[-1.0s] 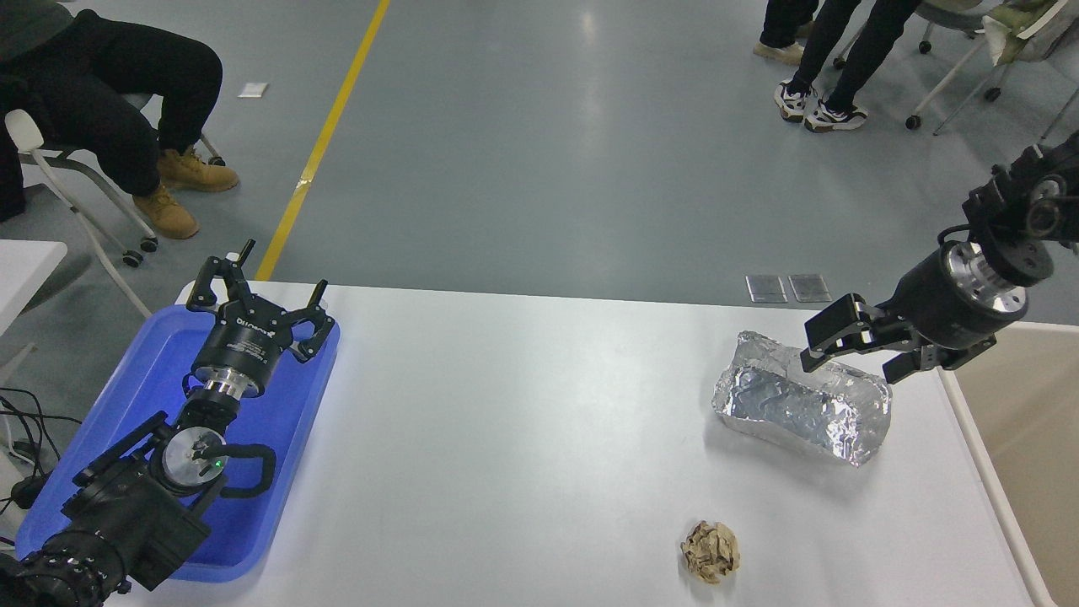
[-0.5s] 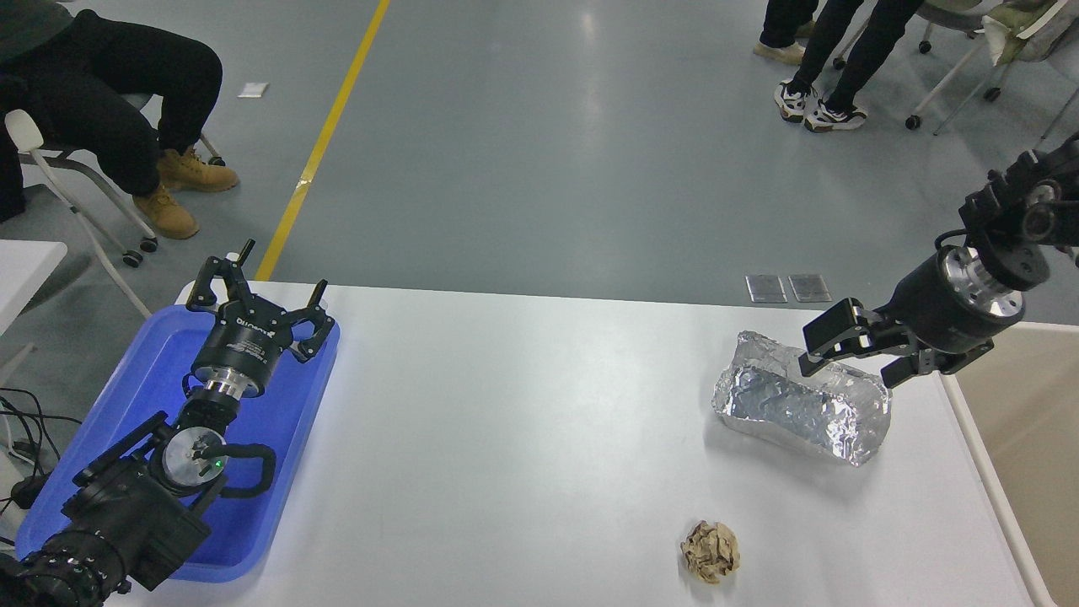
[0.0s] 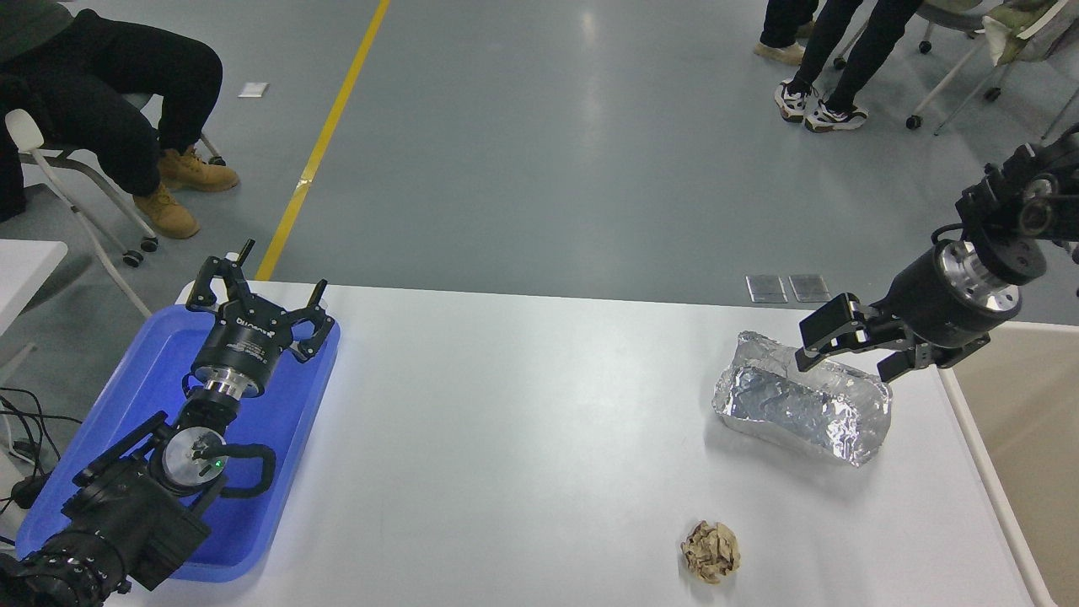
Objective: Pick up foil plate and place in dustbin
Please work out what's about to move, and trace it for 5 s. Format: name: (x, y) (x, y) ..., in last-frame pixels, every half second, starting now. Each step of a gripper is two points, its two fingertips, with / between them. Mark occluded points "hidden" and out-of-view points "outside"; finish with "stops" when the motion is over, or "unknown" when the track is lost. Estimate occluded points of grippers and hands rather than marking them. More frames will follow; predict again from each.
crinkled foil tray: (803, 398) (803, 398) (803, 398) (803, 398) (803, 398) (803, 398) (801, 398) (802, 396) (801, 410) (804, 402) (847, 334)
robot's right gripper: (805, 361)/(882, 371) (801, 350)/(876, 362) (815, 341)/(890, 355) (865, 331)/(940, 349) (881, 368)/(952, 390) (871, 395)/(937, 419) (869, 404)/(926, 426) (854, 416)/(885, 428) (864, 432)/(864, 432) (870, 424)/(870, 424) (918, 361)/(918, 361)

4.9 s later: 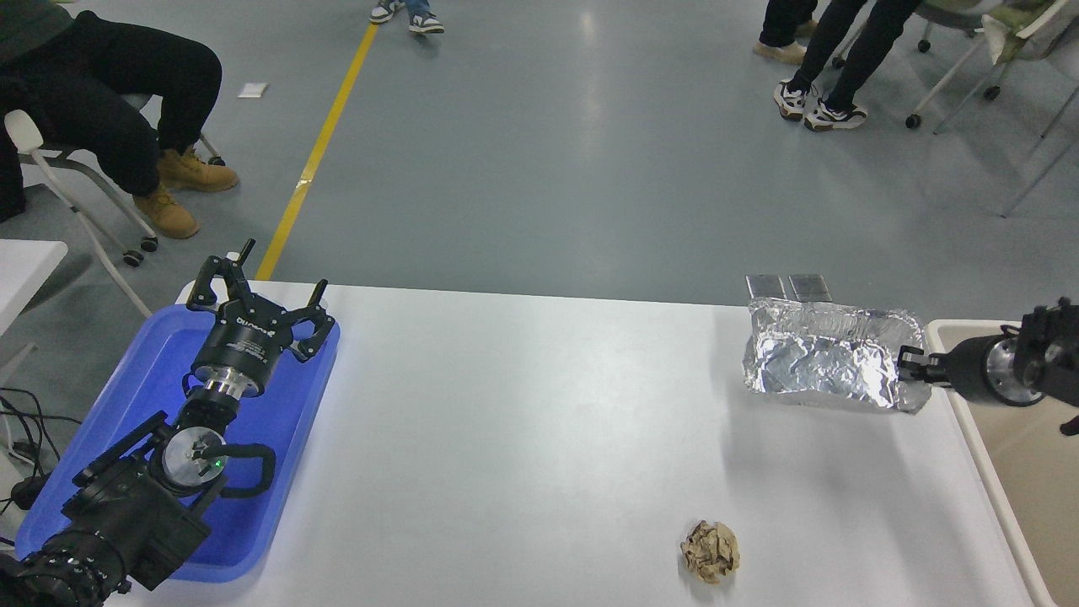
crinkled foil tray: (836, 354) (879, 271) (911, 226) (955, 224) (1024, 250) (1069, 315) (1069, 384) (1069, 410) hidden hidden hidden
robot's right gripper: (903, 378)/(903, 378) (956, 286)/(956, 286) (997, 230)/(997, 230) (1033, 233)/(1033, 233) outside outside outside outside outside (1022, 283)/outside (844, 236)/(908, 261)

